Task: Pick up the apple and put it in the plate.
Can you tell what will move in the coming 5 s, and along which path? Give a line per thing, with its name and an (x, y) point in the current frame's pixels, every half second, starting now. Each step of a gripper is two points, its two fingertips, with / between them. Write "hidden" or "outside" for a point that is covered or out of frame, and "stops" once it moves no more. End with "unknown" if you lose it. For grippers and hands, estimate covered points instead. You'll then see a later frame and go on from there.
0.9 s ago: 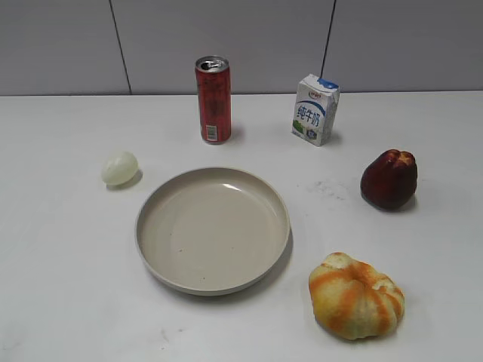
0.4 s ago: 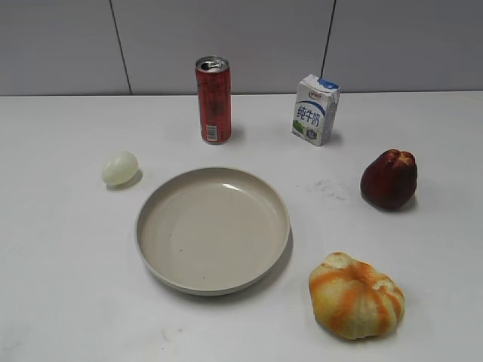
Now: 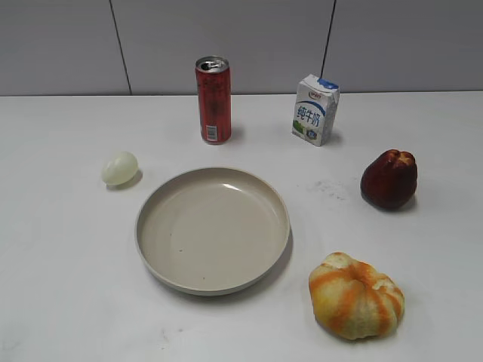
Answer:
dark red apple: (389, 179) (389, 179) (389, 179) (389, 179) (371, 167) (342, 148) (218, 174) (220, 213) stops
robot's right gripper: outside (477, 112)/outside (399, 129)/(444, 129) (381, 151)/(421, 153) (379, 163)/(417, 165) (347, 135)/(385, 132) (194, 165)/(234, 149) (197, 212)/(235, 190) (198, 173)/(242, 153) (308, 69)/(348, 65) (439, 116)/outside

